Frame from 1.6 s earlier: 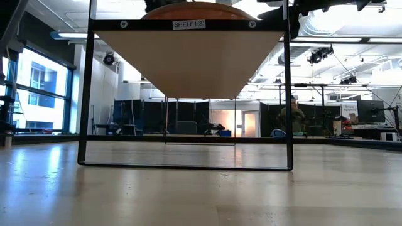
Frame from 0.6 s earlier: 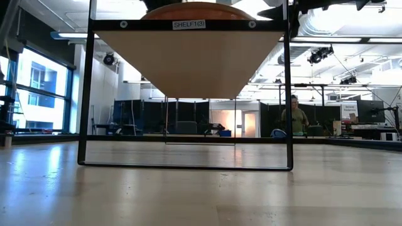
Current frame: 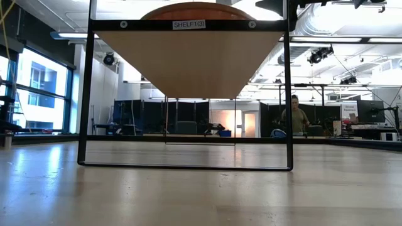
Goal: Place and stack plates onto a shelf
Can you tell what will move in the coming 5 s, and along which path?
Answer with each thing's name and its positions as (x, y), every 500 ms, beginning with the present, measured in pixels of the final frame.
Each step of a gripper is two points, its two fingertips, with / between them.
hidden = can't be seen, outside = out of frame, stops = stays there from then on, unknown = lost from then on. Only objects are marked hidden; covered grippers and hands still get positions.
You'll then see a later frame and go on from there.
robot's right gripper: outside/(255, 3) outside/(255, 3) outside/(277, 7) outside outside outside outside outside outside (234, 47)/(234, 47) (231, 67)/(231, 67)

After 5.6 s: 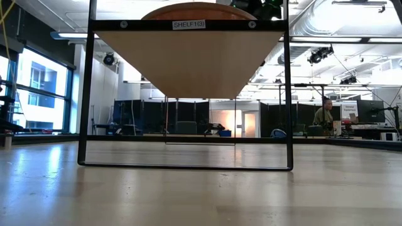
robot's right gripper: (226, 64)/(228, 66) (237, 48)/(244, 58) (271, 31)/(276, 47) outside/(262, 6) outside/(260, 6) outside/(260, 7) outside/(261, 8) outside/(261, 13) outside/(262, 17) (262, 0)/(262, 19) (262, 6)/(263, 24)

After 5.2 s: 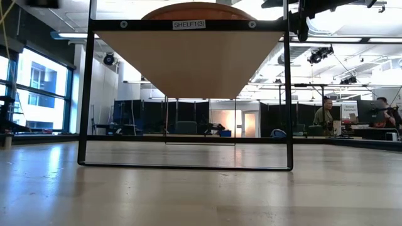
terracotta plate: hidden (195, 3) (198, 8) (199, 14) (198, 18) stops
robot's left gripper: outside (168, 15)/(168, 14) (177, 24)/(177, 24) (179, 29)/(180, 28) (174, 18)/(178, 10) outside outside outside outside outside (116, 6)/(116, 6)
robot's right gripper: (261, 8)/(263, 25) (261, 8)/(263, 25) (262, 11)/(264, 27) (262, 12)/(264, 28) (262, 12)/(264, 28) outside/(261, 14) outside/(260, 10) outside/(260, 1) stops

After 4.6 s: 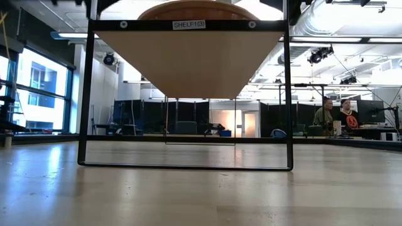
robot's left gripper: outside (113, 10)/(113, 9) (106, 19)/(106, 19) (108, 45)/(108, 45) stops
robot's right gripper: outside outside/(260, 0) outside/(260, 0) outside/(278, 10) (329, 13)/(329, 14) (320, 20)/(320, 20) (329, 30)/(329, 30) (326, 42)/(326, 42) (327, 50)/(327, 50) stops

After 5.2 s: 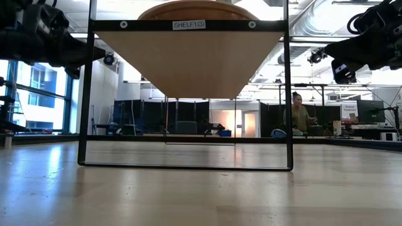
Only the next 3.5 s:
robot's left gripper: (107, 46)/(107, 46) (102, 59)/(102, 59) (102, 53)/(102, 53) (100, 32)/(100, 32) (100, 36)/(100, 36) stops

